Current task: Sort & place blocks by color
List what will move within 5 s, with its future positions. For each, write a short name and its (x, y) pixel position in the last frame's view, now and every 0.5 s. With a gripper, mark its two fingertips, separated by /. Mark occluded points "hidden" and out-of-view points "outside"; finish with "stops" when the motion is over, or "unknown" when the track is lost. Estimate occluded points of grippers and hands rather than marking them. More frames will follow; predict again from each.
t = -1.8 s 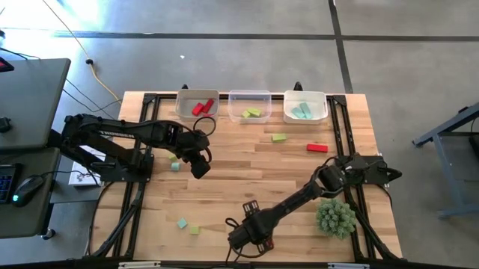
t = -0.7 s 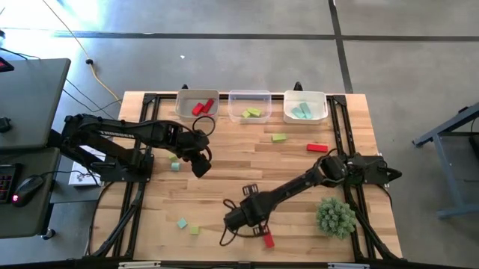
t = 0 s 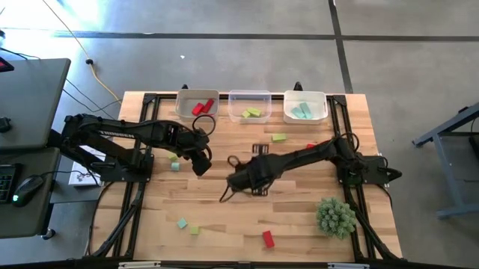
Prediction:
robot's left gripper: (203, 154)/(207, 159) (204, 153)/(207, 158) (204, 149)/(207, 154) (203, 146)/(207, 151) (203, 142)/(207, 146) (202, 140)/(207, 144) (199, 140)/(205, 145) (184, 152)/(191, 156) (175, 154)/(182, 158) (172, 148)/(178, 154) (167, 148)/(173, 154)
robot's right gripper: (258, 168)/(258, 163) (273, 141)/(274, 136) (303, 121)/(306, 117) (301, 101)/(305, 99) (299, 106)/(303, 104) (298, 110)/(303, 106) (295, 102)/(302, 97) (292, 90)/(299, 85) (293, 93)/(300, 87) stops

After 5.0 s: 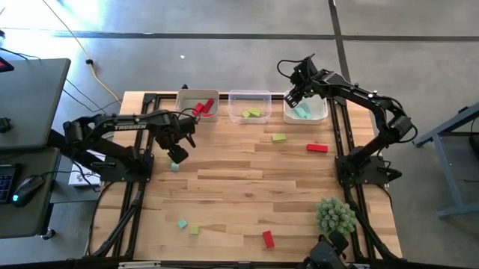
green cube: hidden hidden (173, 157) hidden hidden hidden hidden (231, 116) (235, 112) stops
robot's left gripper: (167, 148)/(173, 154) (168, 151)/(172, 157) (170, 152)/(174, 159) (169, 155)/(172, 159) (178, 154)/(181, 157) (204, 143)/(206, 146) (219, 127)/(221, 129) (232, 118)/(233, 119) (235, 114)/(235, 114) stops
robot's right gripper: (292, 94)/(299, 89) (292, 94)/(299, 89) (292, 94)/(299, 89) (292, 94)/(299, 89) (286, 99)/(292, 94) (269, 107)/(272, 101) (250, 117)/(251, 109) (239, 122)/(238, 112) (235, 118)/(236, 107) stops

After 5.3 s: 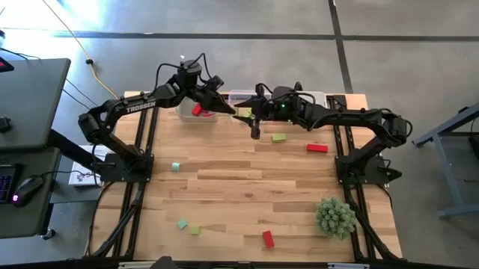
green cube: (235, 110) (235, 108) (235, 108) (236, 107) (237, 106) (238, 105) (245, 92) (252, 89) (254, 91) (252, 102) (253, 108)
robot's left gripper: (236, 113)/(235, 113) (236, 111)/(235, 111) (235, 110)/(234, 110) (238, 110)/(237, 110) (238, 109)/(237, 109) (239, 107)/(238, 108) (235, 92)/(235, 92) (231, 81)/(234, 83) (223, 88)/(228, 90) (222, 98)/(228, 101) (212, 120)/(219, 124)
robot's right gripper: (233, 116)/(234, 107) (233, 114)/(234, 107) (233, 115)/(234, 105) (232, 115)/(234, 105) (233, 112)/(234, 106) (234, 110)/(235, 104) (243, 96)/(245, 90) (255, 85)/(257, 81) (252, 95)/(254, 92) (250, 107)/(252, 104) (251, 110)/(254, 106)

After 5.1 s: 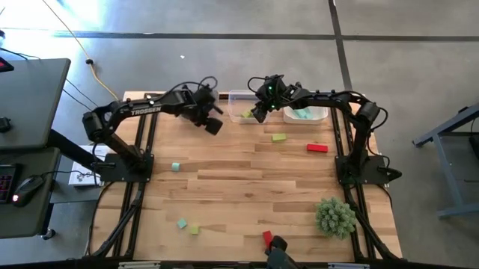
robot's left gripper: (208, 125)/(215, 129) (189, 137)/(197, 142) (175, 148)/(184, 151) (169, 157)/(178, 159) (168, 162)/(177, 164) (173, 163)/(182, 165) (172, 163)/(182, 164) (171, 164)/(180, 166) (171, 166)/(179, 168) (174, 167)/(178, 168) (183, 169)/(187, 171)
robot's right gripper: (251, 111)/(255, 106) (250, 109)/(254, 104) (240, 105)/(244, 98) (237, 115)/(240, 108) (236, 121)/(239, 113) (236, 120)/(239, 112) (237, 119)/(240, 111) (237, 118)/(240, 111) (237, 118)/(240, 111) (237, 118)/(240, 111) (235, 125)/(236, 117)

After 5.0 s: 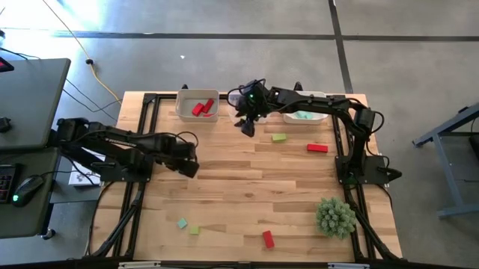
teal cube: hidden hidden (209, 165) (210, 165) (212, 162) (213, 159) (213, 161) (213, 159) (213, 145) (222, 118) (247, 109)
robot's left gripper: (183, 169)/(187, 171) (206, 166)/(208, 167) (213, 164)/(213, 165) (213, 163)/(213, 163) (215, 161)/(214, 160) (218, 158)/(217, 158) (217, 159)/(217, 159) (218, 158)/(217, 157) (219, 143)/(218, 142) (215, 127)/(216, 127) (213, 117)/(214, 117)
robot's right gripper: (235, 125)/(236, 117) (231, 139)/(227, 131) (225, 154)/(218, 146) (224, 166)/(216, 158) (220, 166)/(213, 157) (216, 164)/(211, 156) (214, 161)/(212, 159) (213, 159)/(212, 157) (215, 145)/(214, 143) (222, 120)/(222, 118) (246, 103)/(246, 102)

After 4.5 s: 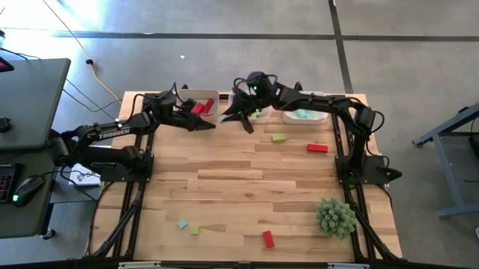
teal cube: (222, 118) (247, 109) hidden hidden hidden hidden (300, 108) (300, 108) hidden hidden hidden
robot's left gripper: (215, 127)/(216, 127) (213, 117)/(214, 117) (212, 113)/(214, 114) (212, 111)/(214, 112) (210, 108)/(213, 109) (210, 108)/(213, 109) (210, 108)/(213, 110) (213, 112)/(214, 118) (215, 117)/(215, 124) stops
robot's right gripper: (222, 120)/(222, 118) (246, 103)/(246, 102) (270, 100)/(271, 99) (287, 93)/(288, 92) (293, 99)/(294, 98) (293, 101)/(297, 98) (288, 108)/(293, 105) (284, 131)/(288, 127) (286, 148)/(289, 141) (292, 138)/(295, 131) (285, 130)/(287, 123)

